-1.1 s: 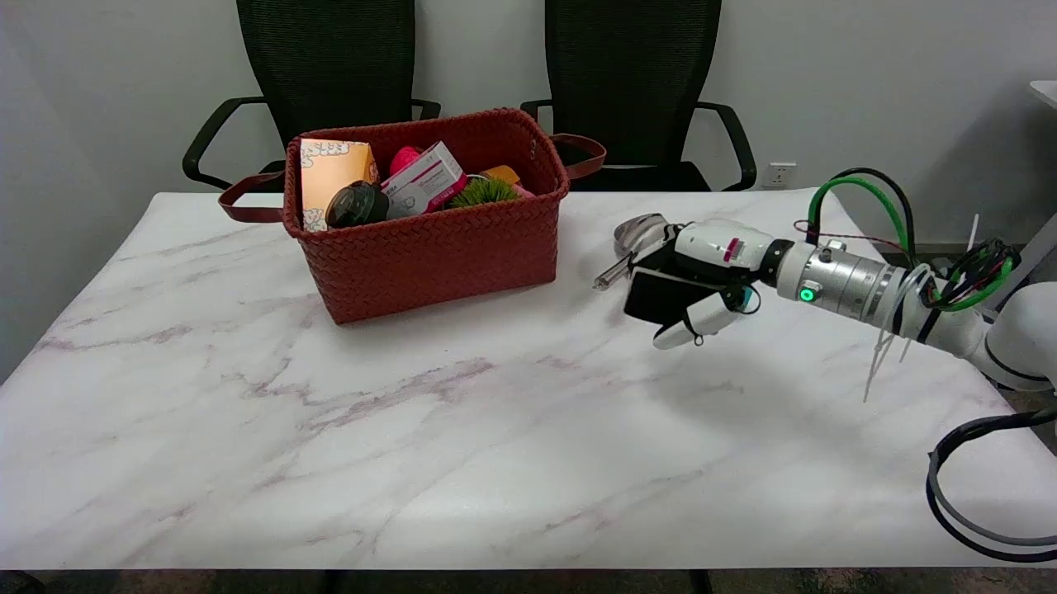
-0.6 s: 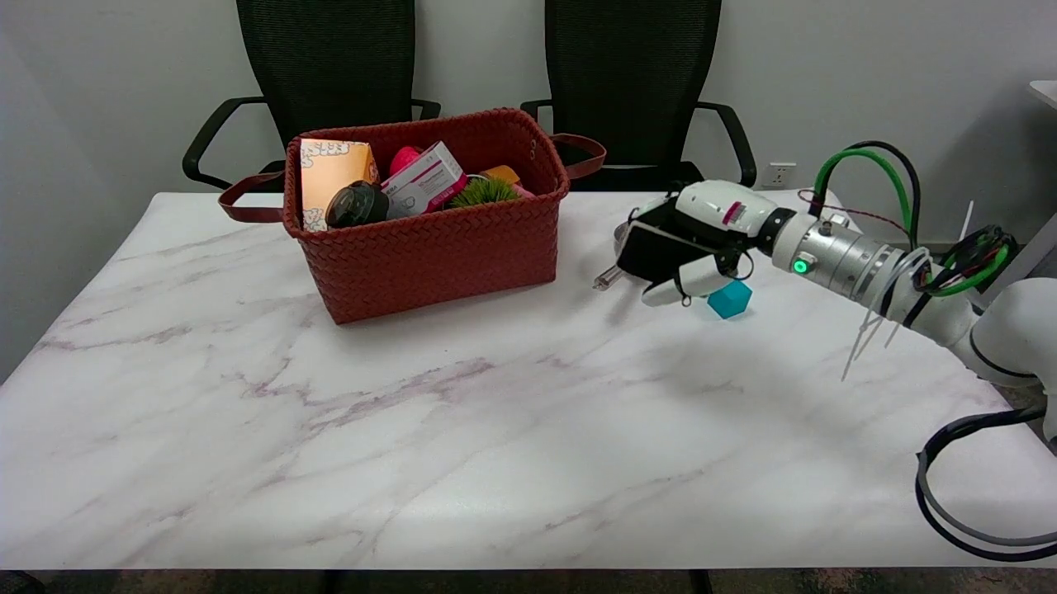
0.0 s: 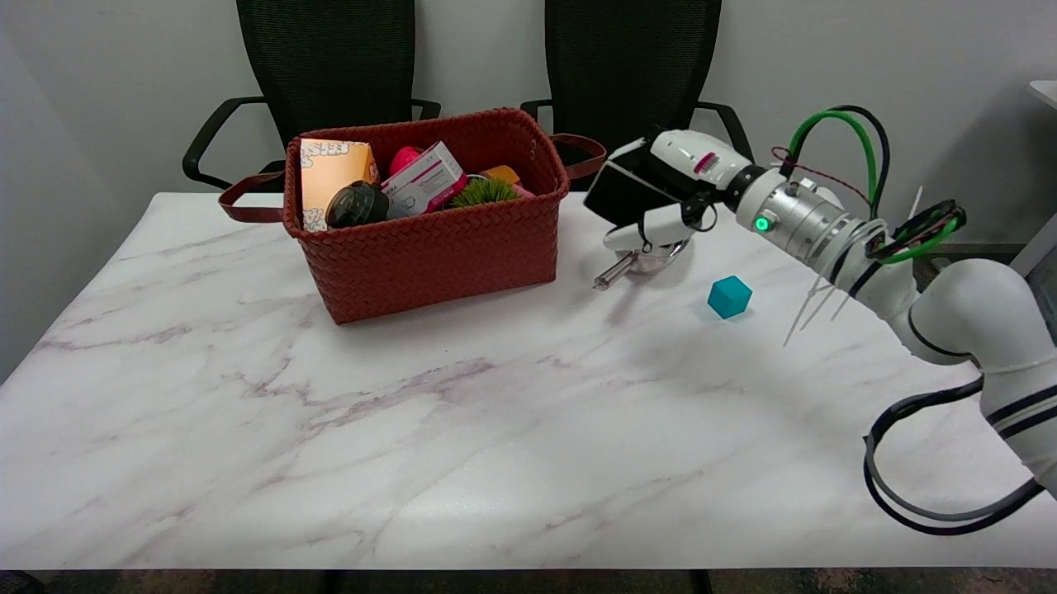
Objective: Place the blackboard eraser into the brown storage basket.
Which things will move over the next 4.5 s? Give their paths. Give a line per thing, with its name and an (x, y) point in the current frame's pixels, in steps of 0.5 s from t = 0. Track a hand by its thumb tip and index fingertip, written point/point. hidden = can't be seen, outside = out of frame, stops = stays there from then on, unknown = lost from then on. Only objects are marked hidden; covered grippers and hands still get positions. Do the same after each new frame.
black and white blackboard eraser: (631, 186) (596, 147) (558, 135) (519, 123) (497, 129) (500, 163) (502, 172) stops
white five-fingered robot hand: (606, 241)/(608, 160) (571, 200)/(571, 125) (534, 185)/(535, 113) (496, 170)/(499, 100) (469, 167)/(474, 90) (455, 182)/(466, 82) (461, 168)/(484, 49) (472, 146)/(509, 8) (535, 119)/(613, 0) (591, 130)/(706, 0)

